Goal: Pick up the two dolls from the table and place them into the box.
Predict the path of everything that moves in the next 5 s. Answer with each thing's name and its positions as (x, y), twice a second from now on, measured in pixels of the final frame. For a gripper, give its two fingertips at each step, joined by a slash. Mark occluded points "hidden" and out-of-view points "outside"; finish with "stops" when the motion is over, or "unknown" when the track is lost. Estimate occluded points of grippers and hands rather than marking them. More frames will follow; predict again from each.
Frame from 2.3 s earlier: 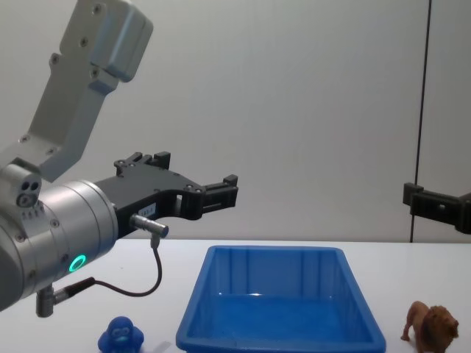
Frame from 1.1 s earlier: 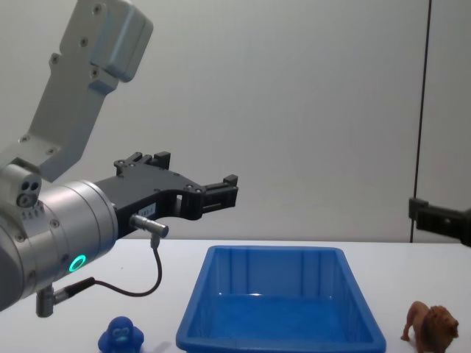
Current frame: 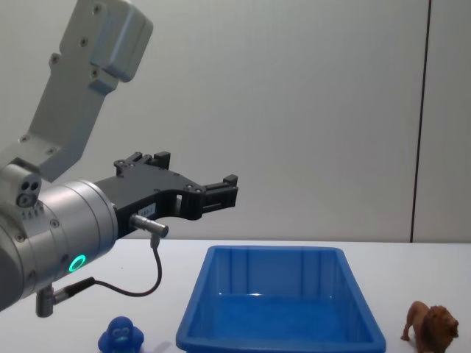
pink toy pig: hidden hidden hidden hidden (470, 318) (469, 265) (426, 228) (372, 197) (309, 268) (298, 332) (298, 332)
robot's right gripper: outside outside outside outside outside outside (435, 220)/(456, 215) (360, 221)/(379, 214) (304, 265)/(327, 255) (284, 263)/(333, 241) (341, 230)/(397, 212)

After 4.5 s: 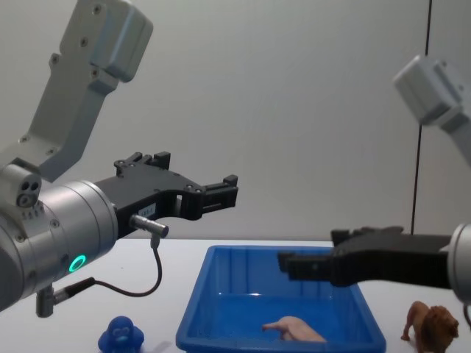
pink toy pig: (298, 332) (298, 332) (298, 332) (298, 332) (298, 332) (298, 332) (298, 332) (298, 332) (298, 332) (295, 333) (287, 333)
brown toy lion: (431, 328) (431, 328) (431, 328) (431, 328) (431, 328) (432, 326) (433, 297) (401, 237) (351, 213) (325, 267) (328, 317)
robot's right gripper: (284, 263)/(333, 241) (341, 230)/(397, 212) (399, 253)/(455, 235) (410, 294)/(465, 274) (407, 329)/(460, 307) (417, 334)/(449, 322) (423, 307)/(447, 299) (398, 218)/(422, 211) (334, 212)/(357, 204) (297, 252)/(329, 237) (308, 237)/(360, 214)

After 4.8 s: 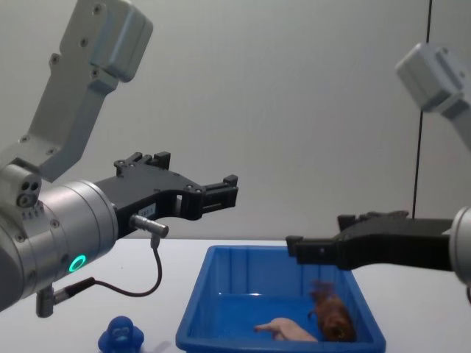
brown toy lion: (332, 315) (322, 321) (316, 324) stops
blue toy gorilla: (121, 338) (121, 338) (121, 338) (121, 338) (121, 338) (121, 338) (121, 338) (121, 338) (122, 334) (128, 300) (159, 251)
robot's left gripper: (166, 158)/(228, 179) (166, 158)/(228, 179) (165, 158)/(228, 180) (137, 174)/(201, 197) (87, 229)/(151, 246) (74, 278)/(134, 293) (86, 306)/(141, 323) (92, 317)/(143, 335) (111, 322)/(141, 333) (117, 286)/(141, 296) (146, 210)/(165, 219)
robot's right gripper: (293, 249)/(340, 227) (345, 230)/(397, 206) (384, 235)/(434, 211) (396, 237)/(446, 212) (399, 237)/(450, 213) stops

